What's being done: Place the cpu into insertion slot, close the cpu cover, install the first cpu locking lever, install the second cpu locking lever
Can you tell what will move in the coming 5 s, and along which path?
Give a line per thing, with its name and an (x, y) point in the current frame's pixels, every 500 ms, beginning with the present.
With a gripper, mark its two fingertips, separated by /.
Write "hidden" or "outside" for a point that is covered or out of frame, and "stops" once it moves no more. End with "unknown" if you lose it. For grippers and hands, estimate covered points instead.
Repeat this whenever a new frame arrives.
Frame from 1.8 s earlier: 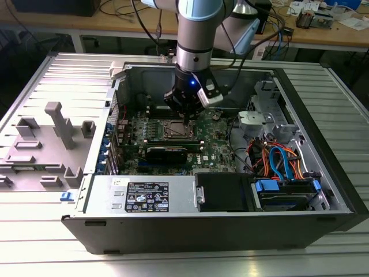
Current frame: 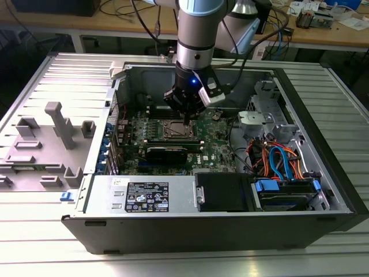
gripper: (186, 122)/(186, 122) (187, 126)/(186, 126) (187, 125)/(187, 125) (187, 124)/(187, 124) (186, 129)/(186, 129) (182, 130)/(182, 130) (175, 131)/(175, 131) (170, 131)/(169, 131) (168, 133)/(167, 133) stops

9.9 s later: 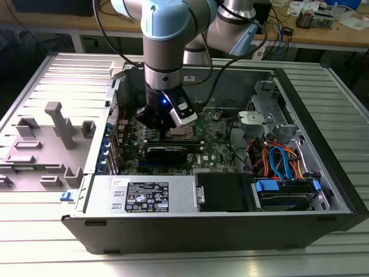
gripper: (163, 136)/(162, 136) (163, 135)/(162, 135) (162, 134)/(162, 134) (162, 133)/(162, 133) (162, 133)/(162, 133) (162, 132)/(162, 132) (163, 129)/(162, 129) (167, 128)/(167, 128) (173, 128)/(173, 128) (179, 127)/(179, 127) (180, 124)/(180, 124)

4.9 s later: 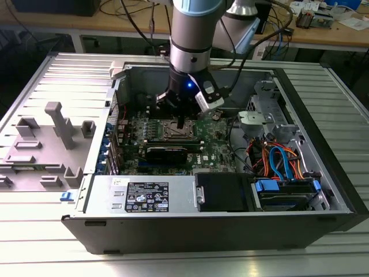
gripper: (180, 125)/(180, 125) (180, 128)/(179, 128) (174, 127)/(174, 127) (170, 129)/(170, 129) (170, 131)/(170, 131) (167, 133)/(167, 133) (165, 136)/(165, 136) stops

